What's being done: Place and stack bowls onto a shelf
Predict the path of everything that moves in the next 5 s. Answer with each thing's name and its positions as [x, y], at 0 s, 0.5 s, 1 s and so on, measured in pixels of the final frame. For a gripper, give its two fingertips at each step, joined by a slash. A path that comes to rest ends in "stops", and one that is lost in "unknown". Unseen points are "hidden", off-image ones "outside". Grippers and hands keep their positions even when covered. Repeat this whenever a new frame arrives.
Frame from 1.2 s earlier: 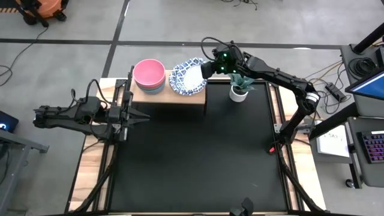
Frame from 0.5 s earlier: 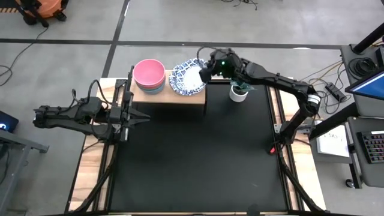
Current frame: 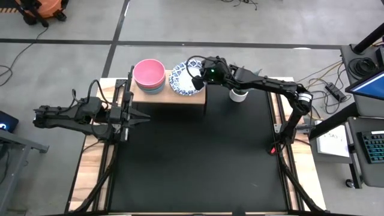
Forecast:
left gripper: [151, 117]/[150, 120] [151, 117]/[150, 120] [151, 118]/[151, 121] [151, 123]/[151, 126] [147, 124]/[146, 127] [144, 124]/[144, 127] [149, 129]/[148, 132] [152, 133]/[151, 135] stops
right gripper: [203, 77]/[205, 79] [202, 78]/[204, 80] [195, 75]/[199, 76] [210, 101]/[212, 100] [226, 114]/[227, 112] [235, 117]/[236, 115] [242, 119]/[243, 117] [245, 122]/[245, 120] [242, 125]/[243, 123] stops

